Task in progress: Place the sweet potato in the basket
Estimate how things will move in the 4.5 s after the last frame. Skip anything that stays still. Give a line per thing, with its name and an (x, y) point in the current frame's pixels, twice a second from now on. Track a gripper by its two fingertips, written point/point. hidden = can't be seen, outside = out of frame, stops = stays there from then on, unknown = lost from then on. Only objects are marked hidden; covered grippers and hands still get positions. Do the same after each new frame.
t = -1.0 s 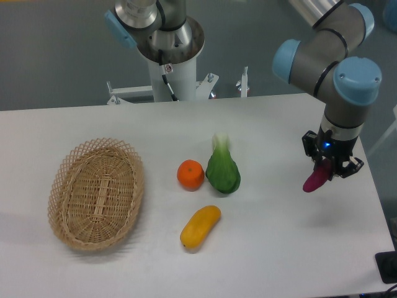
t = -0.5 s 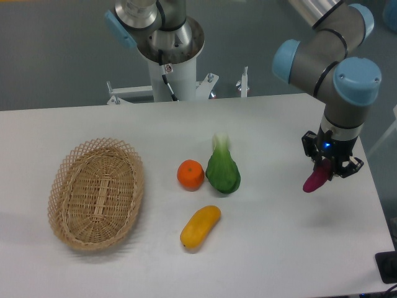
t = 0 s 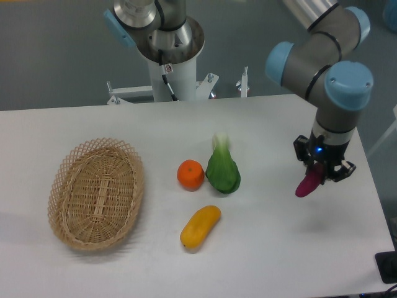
purple sweet potato: (311, 180) (270, 198) (214, 201) (157, 197) (110, 191) (99, 192) (95, 190) stops
gripper: (319, 178)/(315, 176) (277, 195)/(273, 193) (222, 203)/(218, 200) (163, 195)/(160, 192) (113, 189)/(110, 185) (103, 198)/(89, 183) (106, 201)/(84, 178) (121, 206)/(98, 185) (180, 216)/(152, 196) (252, 202)/(220, 184)

